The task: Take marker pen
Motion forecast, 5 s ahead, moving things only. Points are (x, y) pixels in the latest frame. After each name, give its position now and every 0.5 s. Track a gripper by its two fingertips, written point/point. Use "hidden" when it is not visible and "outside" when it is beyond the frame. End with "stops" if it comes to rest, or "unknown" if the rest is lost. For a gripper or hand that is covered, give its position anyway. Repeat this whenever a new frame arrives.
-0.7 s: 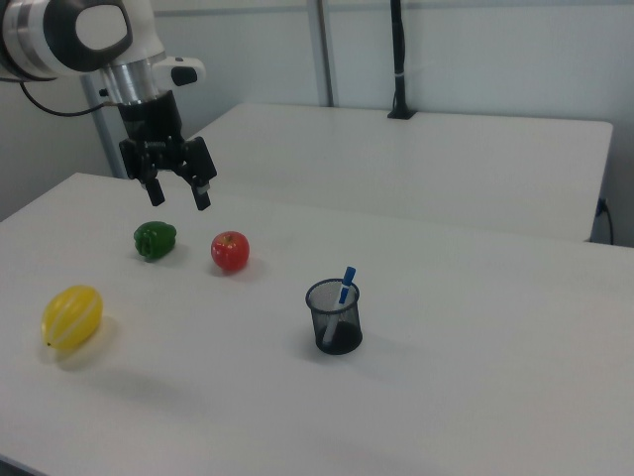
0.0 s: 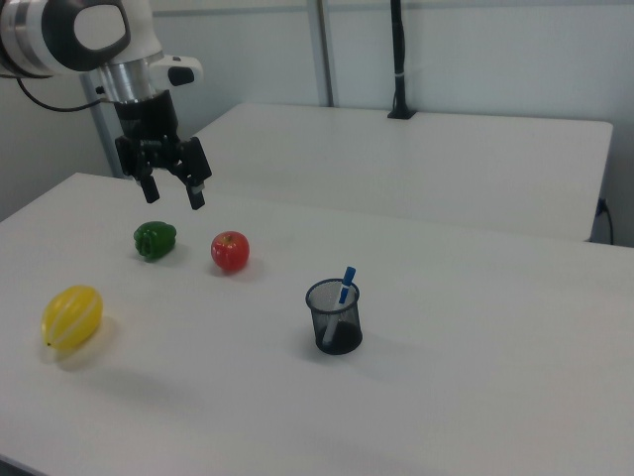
blue and white marker pen: (339, 306) (339, 306) (339, 306) (339, 306) (339, 306) (339, 306) (340, 307) (341, 308) (343, 290) (344, 263) (338, 237)
gripper: (200, 208)/(158, 203) (236, 221)/(197, 212) (309, 238)/(270, 224) (349, 243)/(309, 229) (367, 261)/(328, 249) (373, 277)/(335, 266) (368, 283)/(341, 276) (362, 282)/(350, 279) (362, 280)/(354, 278) (363, 259)/(355, 257) (360, 199)/(352, 198)

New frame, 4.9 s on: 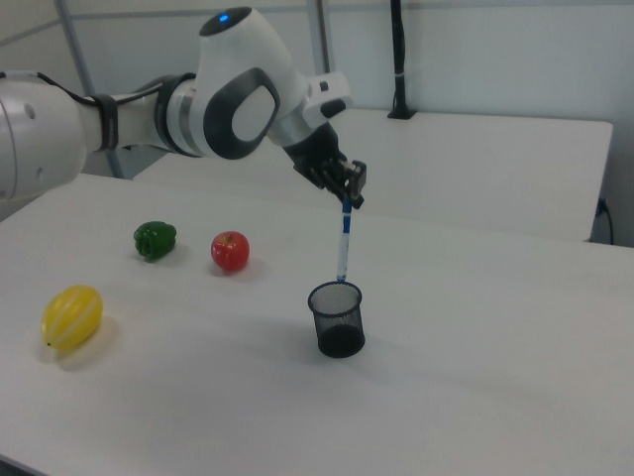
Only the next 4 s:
blue and white marker pen: (345, 239) (290, 222) (228, 230) (178, 263) (179, 286) (181, 309) (181, 327) (174, 325) (174, 325)
gripper: (361, 207)/(352, 205) (323, 184)/(315, 182) (242, 199)/(234, 197) (190, 243)/(183, 242) (189, 279)/(182, 278) (192, 280)/(183, 278) (203, 277)/(170, 271) (205, 267)/(170, 260) (202, 227)/(164, 222)

